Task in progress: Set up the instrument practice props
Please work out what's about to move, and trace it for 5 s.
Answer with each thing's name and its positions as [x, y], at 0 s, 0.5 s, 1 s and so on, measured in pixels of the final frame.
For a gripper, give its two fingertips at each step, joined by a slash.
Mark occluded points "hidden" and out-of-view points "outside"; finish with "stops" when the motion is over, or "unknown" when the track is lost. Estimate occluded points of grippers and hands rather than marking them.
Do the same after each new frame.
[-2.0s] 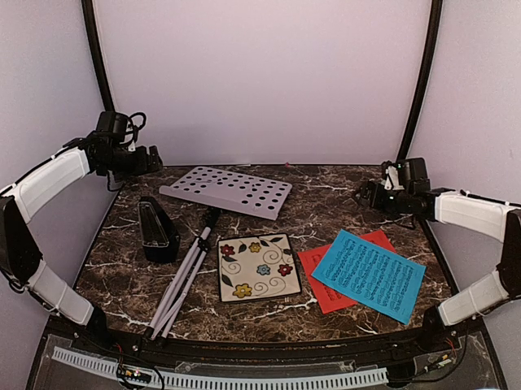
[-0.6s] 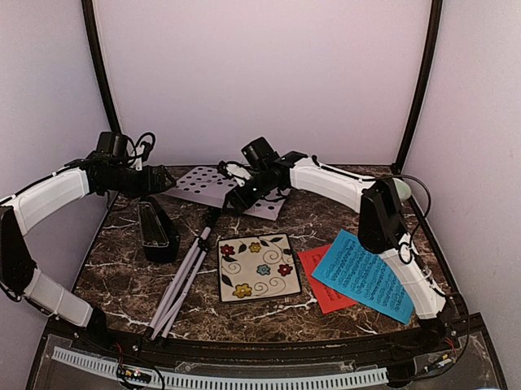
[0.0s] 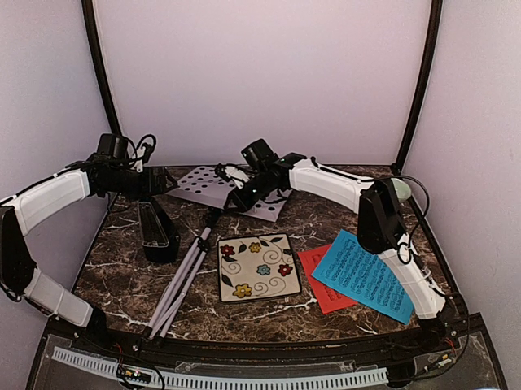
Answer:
white perforated music stand: [213, 223] [218, 225] [218, 225] [220, 225] [224, 207] [222, 156] [223, 116] [231, 92] [235, 85] [238, 77] [229, 81]
left gripper: [175, 180]/[177, 186] [176, 181]/[178, 188] [175, 180]/[177, 187] [173, 177]/[175, 183] [166, 165]/[167, 170] [168, 169]/[170, 174] [166, 169]/[166, 175] [173, 175]/[173, 181] [190, 170]/[189, 177] [200, 163]/[199, 169] [206, 163]/[204, 170]
right gripper: [225, 206]/[232, 211] [233, 211]/[240, 215] [236, 212]/[243, 216] [234, 211]/[243, 218] [241, 194]/[251, 202] [225, 179]/[233, 187] [227, 166]/[232, 172] [229, 151]/[233, 157] [240, 147]/[243, 154] [242, 141]/[246, 149] [241, 146]/[244, 156]

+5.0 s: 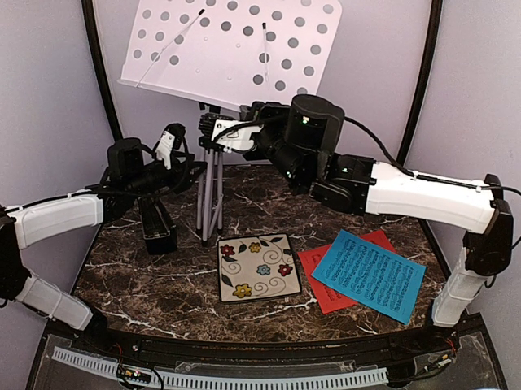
white perforated music stand: [229, 81] [227, 81] [224, 83] [217, 80] [212, 81] [207, 83] [203, 85] [208, 86] [211, 87] [217, 88] [229, 88]
left gripper: [206, 163]/[204, 170] [206, 164]/[204, 170] [205, 166]/[203, 174] [208, 165]/[205, 174] [207, 164]/[204, 173] [205, 163]/[202, 173] [203, 163]/[200, 172] [204, 163]/[201, 172] [206, 161]/[204, 171] [214, 158]/[211, 169] [227, 153]/[225, 163]
right gripper: [241, 146]/[244, 156] [241, 146]/[244, 156] [240, 148]/[244, 157] [240, 101]/[240, 149] [248, 118]/[252, 166] [259, 157]/[269, 191] [261, 189]/[276, 211] [221, 181]/[234, 199] [219, 180]/[228, 195] [230, 178]/[237, 195] [247, 179]/[253, 197]

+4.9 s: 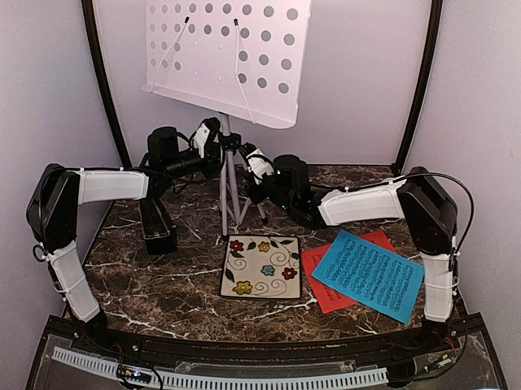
white perforated music stand: [229, 88] [230, 88] [245, 90] [256, 91] [256, 91] [254, 90] [256, 87] [258, 87] [263, 91] [264, 97] [263, 98]
left gripper: [226, 154]/[224, 164] [231, 150]/[228, 160] [230, 154]/[227, 162] [221, 169]/[219, 175] [223, 189]/[222, 195] [236, 210]/[235, 215] [239, 212]/[238, 217] [234, 215]/[232, 221] [228, 221]/[225, 227] [228, 226]/[225, 232] [234, 219]/[231, 225]
right gripper: [245, 179]/[251, 197] [253, 182]/[258, 197] [260, 184]/[265, 199] [263, 186]/[267, 200] [263, 186]/[268, 200] [262, 185]/[267, 199] [263, 183]/[268, 198] [268, 187]/[272, 201] [274, 195]/[280, 208] [280, 202]/[286, 214] [283, 197]/[290, 209]

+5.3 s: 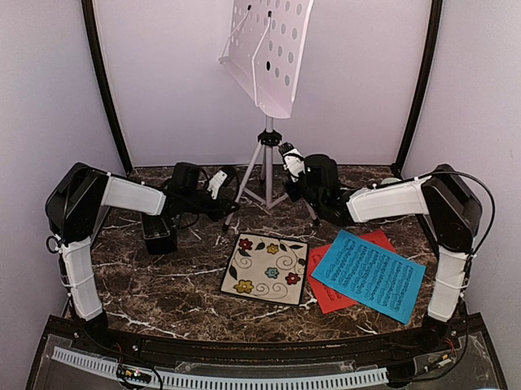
white perforated music stand: [267, 93] [256, 98] [229, 108] [212, 112] [216, 109] [226, 109] [238, 106] [249, 98] [259, 92] [263, 91] [268, 91]
left gripper: [239, 205]/[236, 210] [234, 202]/[231, 208] [225, 200]/[223, 207] [221, 198]/[220, 205] [223, 199]/[221, 205] [222, 205]/[220, 212] [223, 212]/[220, 219] [228, 216]/[225, 223] [232, 220]/[229, 227] [235, 225]/[232, 233] [238, 234]/[235, 241]
right gripper: [286, 187]/[292, 198] [282, 185]/[289, 198] [281, 185]/[289, 197] [282, 185]/[289, 193] [281, 187]/[288, 195] [284, 198]/[292, 205] [288, 207]/[296, 214] [293, 208]/[299, 217] [296, 205]/[301, 215] [291, 198]/[299, 209] [287, 198]/[297, 210]

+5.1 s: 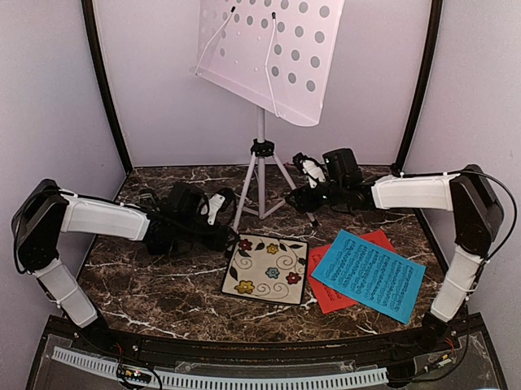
white perforated music stand: [269, 91] [269, 91] [268, 91] [263, 92] [260, 94] [258, 97] [260, 99] [270, 98] [282, 100] [287, 99] [291, 97]
left gripper: [239, 236]/[235, 243] [238, 213]/[234, 219] [239, 227]/[236, 233] [234, 233]/[231, 240] [230, 245]/[227, 252] [229, 258]/[226, 265] [237, 267]/[233, 275] [253, 275]/[250, 282] [272, 283]/[268, 290] [282, 283]/[279, 289] [288, 278]/[285, 284]
right gripper: [287, 197]/[296, 210] [301, 210]/[310, 222] [300, 206]/[308, 215] [295, 209]/[303, 216] [294, 214]/[302, 221] [294, 219]/[304, 226] [297, 220]/[307, 227] [306, 212]/[314, 221] [318, 198]/[326, 208] [324, 208]/[334, 219] [316, 213]/[325, 220]

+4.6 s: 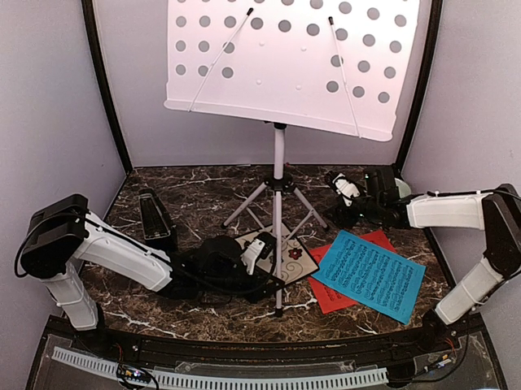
white perforated music stand: [288, 99] [292, 97] [281, 91] stops
left gripper: [284, 282]/[281, 288] [290, 276]/[286, 283] [284, 265]/[281, 272] [281, 263]/[278, 273] [276, 273]/[270, 285] [291, 281]/[281, 293] [334, 279]/[326, 296] [346, 269]/[341, 288] [335, 276]/[334, 291] [331, 274]/[331, 286] [328, 271]/[328, 280]
right gripper: [325, 213]/[335, 225] [313, 213]/[321, 219] [306, 204]/[314, 211] [303, 198]/[313, 208] [313, 200]/[322, 214] [329, 227]/[339, 237] [338, 239]/[349, 247] [351, 237]/[359, 246] [351, 248]/[359, 254] [349, 252]/[356, 257] [347, 251]/[355, 257]

